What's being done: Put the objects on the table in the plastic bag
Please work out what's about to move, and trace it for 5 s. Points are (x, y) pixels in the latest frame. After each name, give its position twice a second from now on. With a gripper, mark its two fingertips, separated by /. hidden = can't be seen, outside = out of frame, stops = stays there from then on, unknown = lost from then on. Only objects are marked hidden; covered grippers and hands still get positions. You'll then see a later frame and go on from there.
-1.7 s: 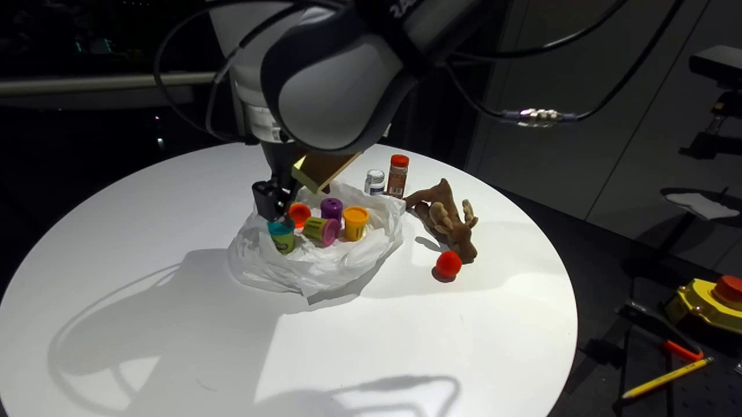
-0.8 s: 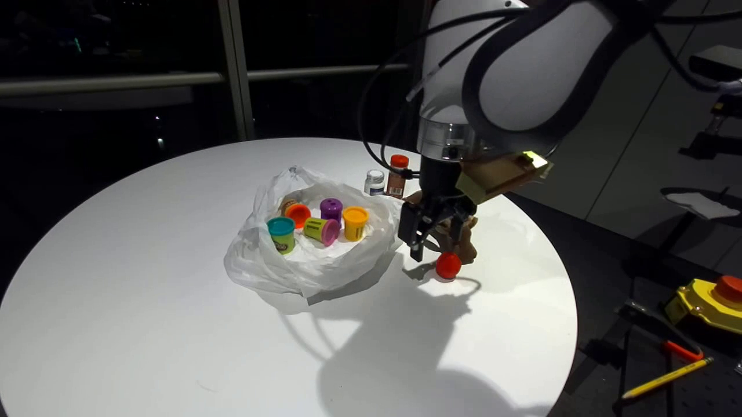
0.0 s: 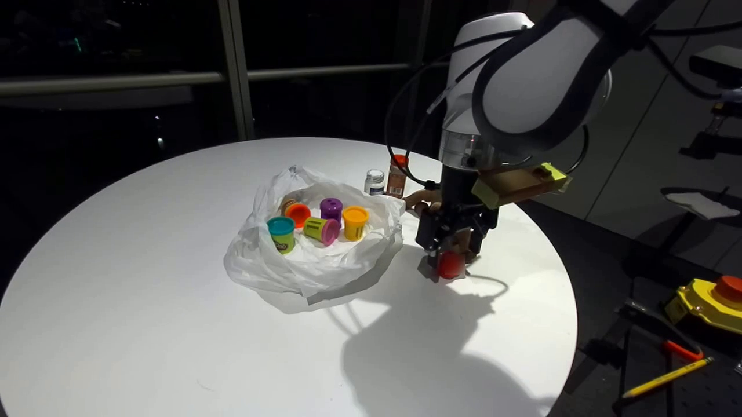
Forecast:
small red-lidded tub: (448, 265) (448, 265) (444, 261) (411, 230) (367, 216) (326, 229) (305, 240) (302, 246) stops
gripper: (472, 252)/(435, 267) (469, 259)/(436, 272) (452, 259)/(433, 266) (430, 233)/(408, 240) (364, 196)/(340, 206) (327, 227)/(305, 237) (316, 230)/(292, 242) (322, 195)/(281, 210) (360, 162)/(320, 167) (386, 170)/(347, 171) (394, 171)/(355, 172)

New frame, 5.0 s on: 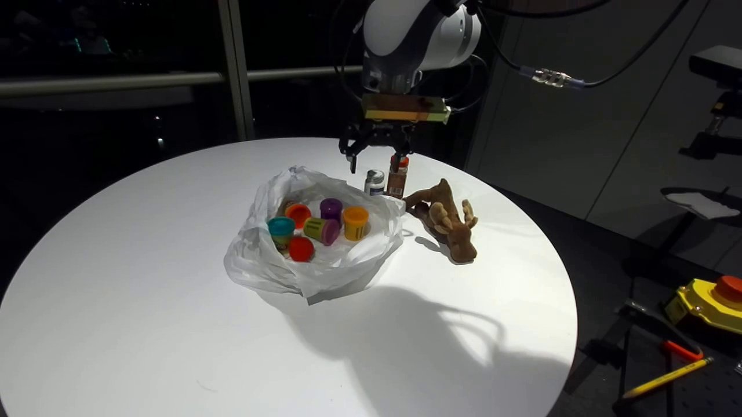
white pill bottle: (374, 186) (374, 186) (374, 186) (374, 186) (367, 181) (355, 173) (344, 164) (340, 198) (337, 242) (314, 249) (308, 248)
gripper: (394, 171)/(355, 172) (396, 176)/(358, 178) (394, 172)/(357, 173) (392, 178)/(356, 179) (383, 184)/(364, 185) (384, 175)/(364, 176) (366, 145)/(342, 149) (346, 190)/(320, 199) (348, 226)/(324, 237) (325, 241)/(302, 255) (308, 241)/(285, 255)

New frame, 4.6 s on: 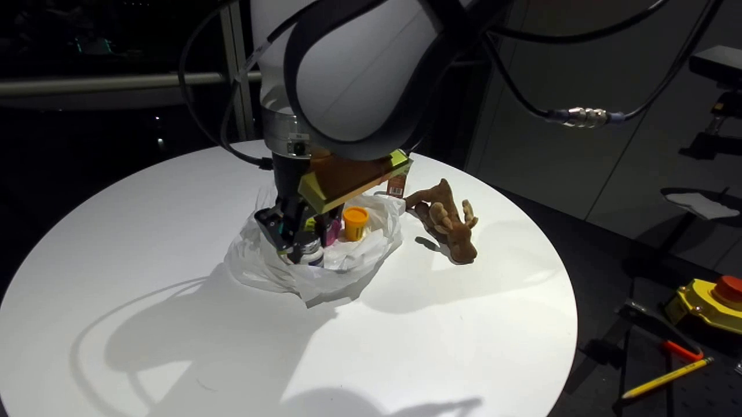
spice jar with red cap: (397, 177) (397, 177) (397, 177) (397, 177) (397, 177) (397, 177) (397, 177) (397, 177) (399, 178) (399, 160) (386, 164)
gripper: (319, 244)/(295, 258) (311, 237)/(288, 250) (316, 228)/(291, 240) (341, 186)/(298, 193) (407, 168)/(370, 171) (421, 165)/(384, 168) (416, 159)/(379, 159) (416, 164)/(380, 164) (414, 167)/(394, 168) (412, 157)/(394, 158) (393, 116)/(371, 122)

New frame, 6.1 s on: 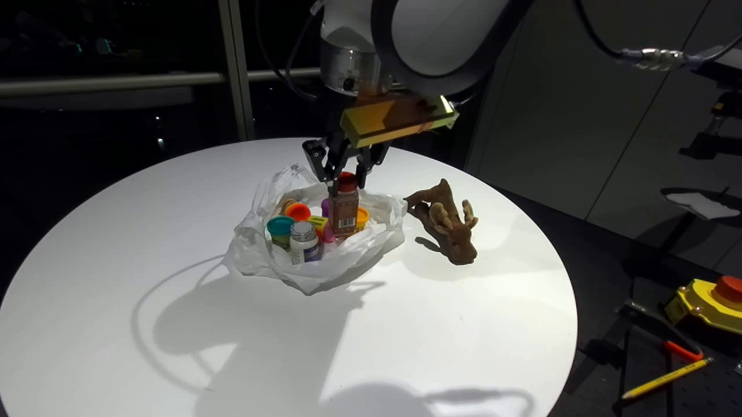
spice jar with red cap: (344, 205) (344, 223) (343, 241) stops
brown plush moose: (444, 219) (444, 219) (444, 219) (444, 219) (444, 219) (444, 219) (444, 219) (444, 219) (442, 207) (436, 176) (385, 126)
gripper: (357, 185)/(334, 193) (353, 214)/(331, 223) (356, 223)/(334, 233) (372, 185)/(332, 199) (438, 185)/(400, 198) (472, 202)/(434, 213) (475, 217)/(438, 230) (470, 222)/(437, 233) (456, 220)/(444, 223) (446, 185)/(441, 186) (397, 126)/(391, 128)

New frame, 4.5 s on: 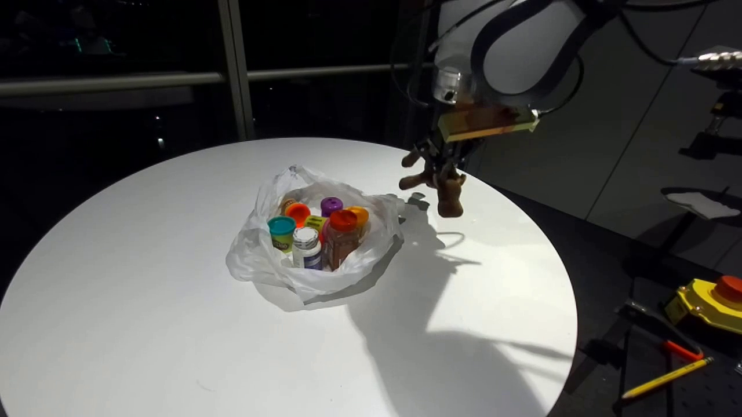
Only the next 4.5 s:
brown plush moose: (436, 174) (382, 128) (339, 151) (330, 176) (320, 192) (319, 201) stops
gripper: (445, 180)/(441, 181) (392, 126)/(386, 128) (354, 154)/(350, 157) (346, 171)/(345, 175) (335, 185)/(335, 189) (333, 188)/(333, 200) (331, 157)/(326, 186) (338, 119)/(322, 145) (419, 103)/(399, 118) (527, 64)/(523, 58)

